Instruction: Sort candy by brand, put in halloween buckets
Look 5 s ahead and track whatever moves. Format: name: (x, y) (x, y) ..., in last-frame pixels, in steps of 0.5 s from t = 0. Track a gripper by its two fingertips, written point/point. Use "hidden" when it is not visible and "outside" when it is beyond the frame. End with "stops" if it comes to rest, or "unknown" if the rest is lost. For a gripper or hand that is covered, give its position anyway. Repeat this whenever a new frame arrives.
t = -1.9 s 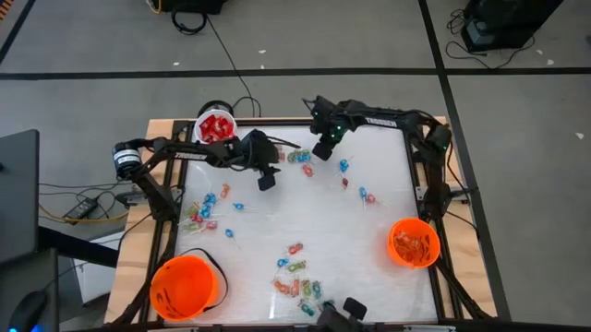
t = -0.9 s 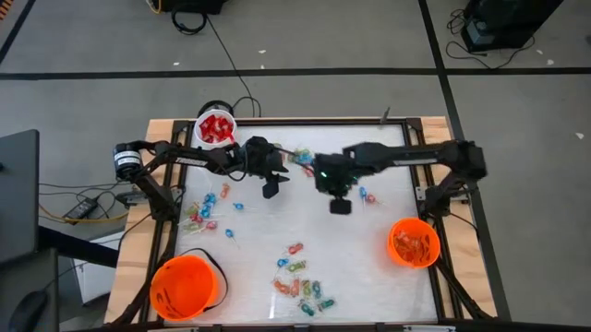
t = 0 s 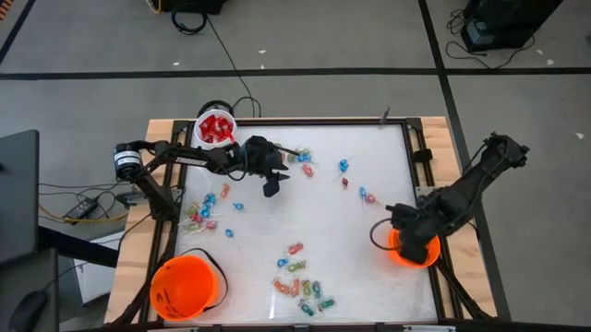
green wrapped candy: (278, 148) (278, 148) (278, 148) (278, 148) hidden hidden hidden (287, 170) (294, 184) (296, 183) (311, 191)
robot's left gripper: (288, 169)/(290, 177) (288, 168)/(289, 176) (285, 158)/(287, 166) (269, 146)/(274, 152) (269, 140)/(274, 146) (270, 146)/(272, 149) (280, 150)/(280, 150) (287, 177)/(287, 177) (289, 184)/(289, 184) (293, 186)/(293, 187) (287, 182)/(288, 186)
robot's right gripper: (409, 237)/(410, 237) (415, 239)/(417, 234) (381, 209)/(384, 202) (346, 179)/(349, 172) (337, 176)/(340, 169) (332, 176)/(335, 169) (317, 182)/(319, 178) (296, 189)/(297, 185) (296, 190)/(298, 183) (296, 189)/(298, 180) (313, 191)/(313, 190)

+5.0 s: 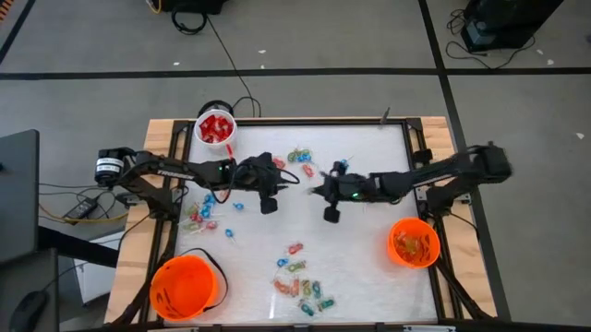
green wrapped candy: (311, 191) (360, 214) (400, 241) hidden hidden hidden (401, 247) stops
red wrapped candy: (279, 163) (279, 163) (279, 163) (279, 163) (279, 163) (279, 163) (293, 177) (307, 191) (307, 193) (315, 196) (348, 219)
robot's left gripper: (287, 182)/(288, 186) (279, 163)/(282, 169) (280, 162)/(283, 168) (277, 162)/(281, 169) (276, 154)/(279, 163) (276, 161)/(278, 165) (291, 178)/(291, 178) (303, 189)/(303, 189) (305, 192)/(305, 192) (302, 185)/(303, 188) (297, 173)/(299, 183)
robot's right gripper: (313, 191)/(313, 190) (361, 215)/(361, 215) (407, 240)/(408, 239) (409, 243)/(411, 236) (375, 220)/(374, 211) (364, 219)/(365, 210) (327, 208)/(329, 200) (308, 200)/(310, 190) (308, 194)/(310, 189) (313, 195)/(313, 195) (344, 214)/(344, 214)

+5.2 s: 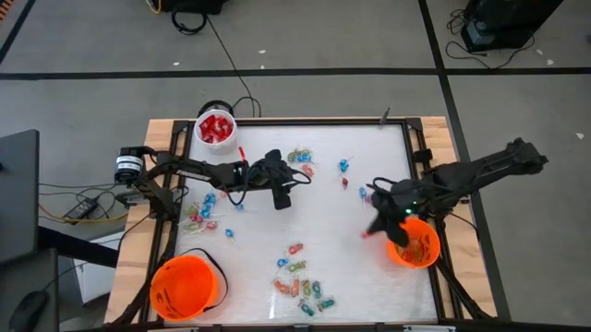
red wrapped candy: (367, 234) hidden hidden (407, 243) (407, 243) (407, 243) (407, 243) (407, 243) (407, 243) (407, 243) hidden
red wrapped candy: (307, 171) (307, 171) (307, 171) hidden hidden hidden (327, 203) (335, 208) (344, 212) (387, 228) hidden
robot's left gripper: (297, 173)/(299, 182) (301, 176)/(303, 185) (307, 174)/(309, 183) (309, 170)/(312, 183) (305, 167)/(306, 171) (314, 182)/(314, 182) (323, 210)/(323, 210) (325, 210)/(324, 210) (322, 184)/(322, 190) (299, 160)/(302, 165) (297, 153)/(300, 159)
robot's right gripper: (368, 233)/(368, 233) (416, 242)/(416, 241) (403, 238)/(405, 230) (375, 206)/(378, 198) (372, 205)/(375, 198) (345, 203)/(347, 195) (333, 210)/(332, 201) (324, 213)/(324, 206) (343, 215)/(343, 215) (399, 228)/(399, 227) (416, 238)/(416, 236)

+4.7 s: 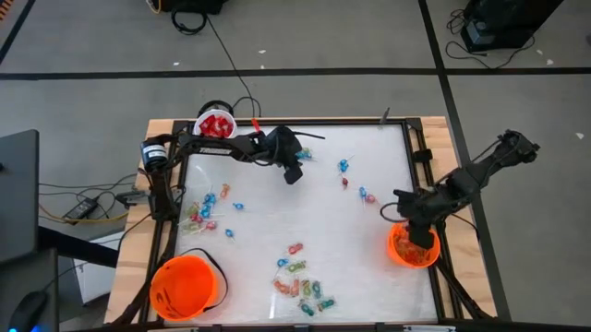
red wrapped candy: (403, 234) hidden hidden hidden hidden hidden (409, 244) (409, 244) (409, 244) hidden hidden
green wrapped candy: (303, 152) (303, 152) (303, 152) hidden hidden (311, 150) (331, 190) (332, 198) (333, 199) (381, 229) hidden
robot's left gripper: (299, 158)/(302, 164) (297, 151)/(300, 157) (300, 135)/(307, 146) (299, 139)/(305, 150) (296, 147)/(298, 151) (304, 151)/(304, 152) (327, 186)/(327, 187) (329, 193)/(329, 194) (323, 192)/(323, 196) (310, 205)/(308, 213) (304, 207)/(303, 216)
robot's right gripper: (408, 231)/(408, 229) (410, 244)/(411, 240) (395, 250)/(393, 242) (388, 255)/(385, 246) (386, 254)/(383, 245) (361, 207)/(365, 197) (346, 198)/(349, 189) (336, 205)/(338, 196) (338, 203)/(338, 203) (383, 230)/(383, 230) (414, 246)/(414, 245)

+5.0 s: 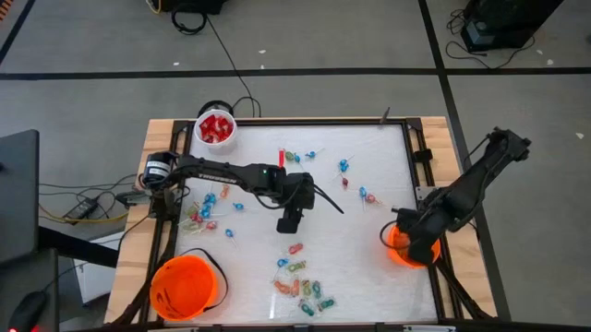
red wrapped candy: (295, 248) (295, 248) hidden (296, 248) (299, 248) (311, 246) (317, 241) (339, 235) (381, 240) (392, 241) (404, 241)
robot's left gripper: (304, 207)/(303, 216) (297, 233)/(297, 242) (297, 239)/(299, 249) (290, 246)/(292, 254) (293, 248)/(294, 249) (310, 246)/(310, 247) (311, 240)/(311, 241) (311, 240)/(311, 249) (311, 241)/(310, 250) (305, 250)/(303, 260) (298, 259)/(295, 271)
robot's right gripper: (414, 246)/(414, 245) (402, 238)/(403, 231) (372, 230)/(374, 222) (351, 250)/(352, 241) (329, 247)/(331, 239) (318, 244)/(319, 237) (316, 244)/(316, 242) (338, 231)/(338, 230) (394, 241)/(394, 241) (405, 230)/(407, 227) (397, 225)/(400, 218)

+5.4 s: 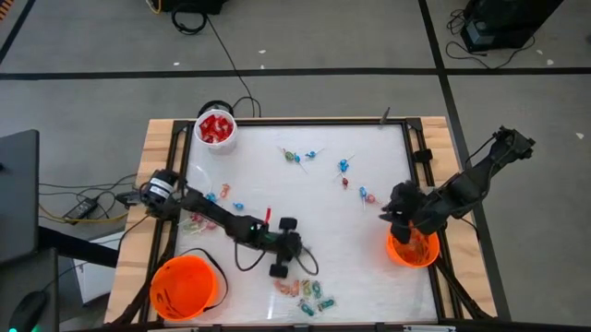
green wrapped candy: hidden hidden hidden (331, 213) (330, 206) (330, 212) (333, 212) (350, 211) (386, 229) hidden hidden
robot's left gripper: (301, 248)/(301, 252) (323, 218)/(323, 220) (331, 212)/(331, 214) (329, 213)/(329, 214) (328, 204)/(328, 205) (330, 210)/(330, 212) (330, 212)/(330, 214) (324, 216)/(325, 222) (317, 234)/(317, 240) (317, 243)/(316, 248) (307, 260)/(306, 266)
robot's right gripper: (381, 218)/(383, 211) (342, 217)/(344, 210) (336, 212)/(340, 204) (335, 214)/(338, 206) (334, 210)/(337, 201) (333, 211)/(336, 203) (335, 216)/(335, 215) (353, 209)/(353, 208) (401, 235)/(401, 235) (412, 236)/(412, 235) (411, 237)/(416, 231)

